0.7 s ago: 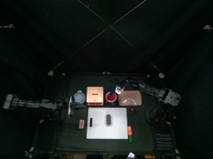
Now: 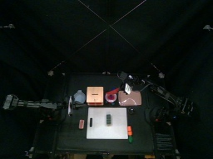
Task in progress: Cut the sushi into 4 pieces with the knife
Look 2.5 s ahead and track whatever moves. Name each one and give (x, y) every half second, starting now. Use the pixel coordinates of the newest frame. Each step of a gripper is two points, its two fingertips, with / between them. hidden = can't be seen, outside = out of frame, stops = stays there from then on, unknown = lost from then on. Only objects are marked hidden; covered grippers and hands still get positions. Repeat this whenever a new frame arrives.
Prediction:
red plastic knife: (114, 91) (111, 98) (109, 102) (108, 106) stops
robot's left gripper: (84, 103)/(84, 106) (85, 102)/(85, 106) (90, 102)/(90, 110) (95, 103)/(95, 111) (100, 102)/(100, 110) (98, 103)/(98, 110)
robot's right gripper: (119, 89)/(119, 88) (119, 98)/(119, 97) (117, 106)/(117, 106) (116, 107)/(116, 107) stops

